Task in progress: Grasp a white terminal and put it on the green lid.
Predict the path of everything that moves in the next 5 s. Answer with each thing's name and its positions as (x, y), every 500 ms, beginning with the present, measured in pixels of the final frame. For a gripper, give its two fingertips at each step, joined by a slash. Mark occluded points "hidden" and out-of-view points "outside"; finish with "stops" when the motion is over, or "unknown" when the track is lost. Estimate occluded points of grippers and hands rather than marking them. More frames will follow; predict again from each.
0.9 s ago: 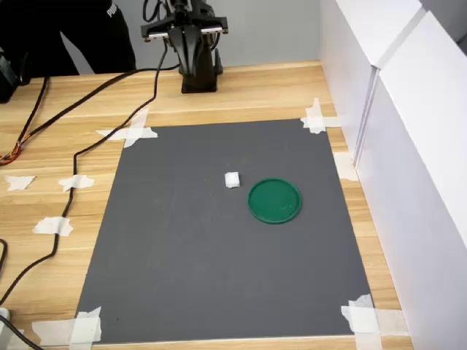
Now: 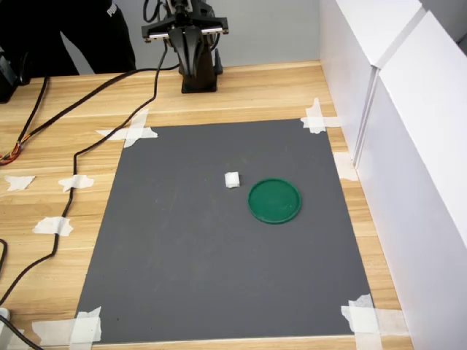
gripper: (192, 78)/(192, 78) (191, 77)/(191, 77) (203, 80)/(203, 80) (224, 73)/(210, 83) (221, 80)/(190, 104) (220, 95)/(185, 121) (242, 111)/(214, 137) (237, 143)/(210, 167) (242, 155)/(216, 181) (242, 163)/(218, 187) (240, 167)/(221, 187)

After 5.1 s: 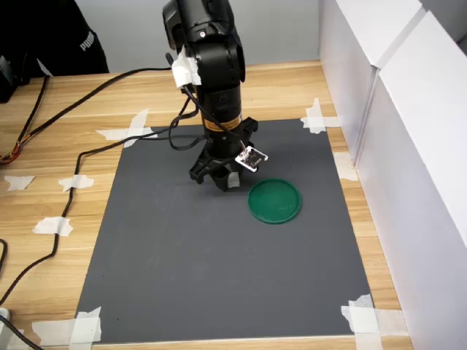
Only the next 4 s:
small white terminal block: (232, 179) (231, 168) (259, 160) (268, 180) (271, 189) (272, 194) stops
gripper: (238, 169)/(222, 186) (235, 160)/(222, 174) (256, 151)/(244, 166) (270, 171)/(260, 188) (272, 179)/(263, 196) (273, 166)/(258, 190) (240, 130)/(238, 131) (174, 61)/(174, 61) (188, 73)/(188, 73)

